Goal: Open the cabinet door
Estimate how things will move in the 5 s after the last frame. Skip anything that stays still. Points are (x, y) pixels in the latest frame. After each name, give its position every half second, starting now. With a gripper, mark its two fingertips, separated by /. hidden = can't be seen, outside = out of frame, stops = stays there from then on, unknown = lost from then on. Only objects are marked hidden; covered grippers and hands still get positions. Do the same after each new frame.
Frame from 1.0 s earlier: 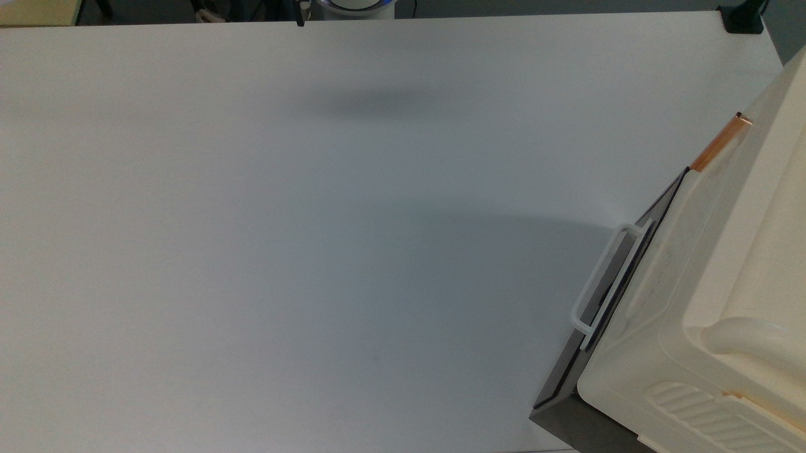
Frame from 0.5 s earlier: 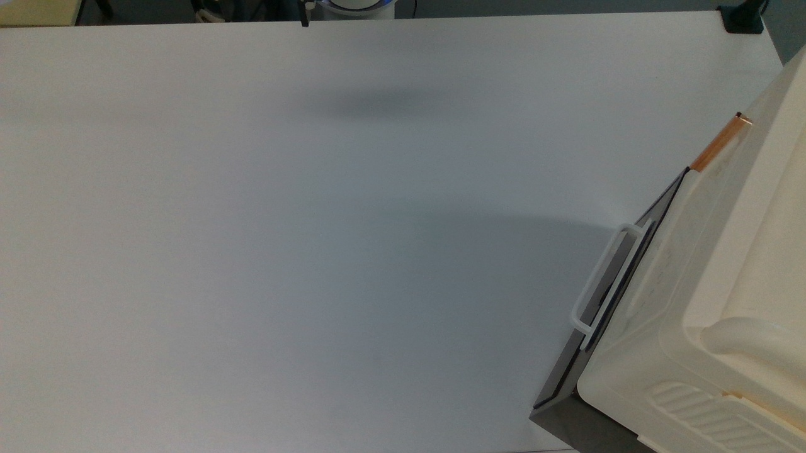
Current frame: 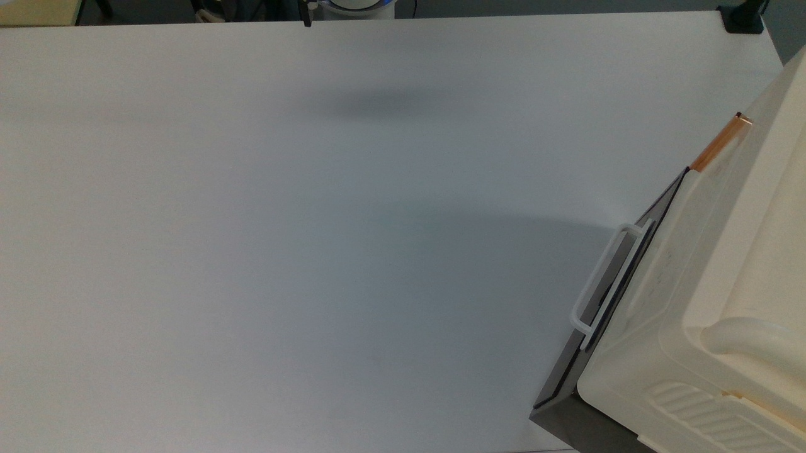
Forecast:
cream cabinet door with copper handle: (681, 229) (681, 229) (681, 229) (681, 229) (681, 229) (681, 229) (681, 229) (680, 229) (671, 223) (660, 220) (657, 219)
gripper: (242, 19)/(311, 26) (318, 61)/(386, 57) (446, 139)/(509, 114) (585, 159)/(635, 125) (682, 151)/(720, 117) (700, 152)/(730, 125) (708, 150)/(723, 137) (714, 147)/(721, 139) (675, 135)/(683, 127) (515, 114)/(539, 98) (341, 57)/(406, 32)

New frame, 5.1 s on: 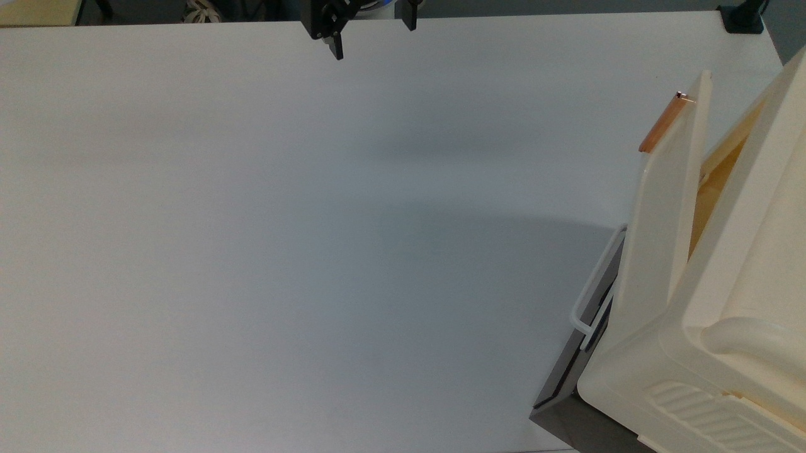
cream cabinet door with copper handle: (656, 219) (655, 219) (658, 220) (654, 222) (595, 224) (551, 236) (529, 253) (521, 262) stops
gripper: (342, 56)/(409, 30) (550, 38)/(627, 9) (669, 80)/(749, 58) (632, 135)/(717, 124) (533, 141)/(618, 144) (416, 102)/(499, 114) (314, 53)/(406, 70) outside outside (268, 6)/(339, 7) outside/(312, 4)

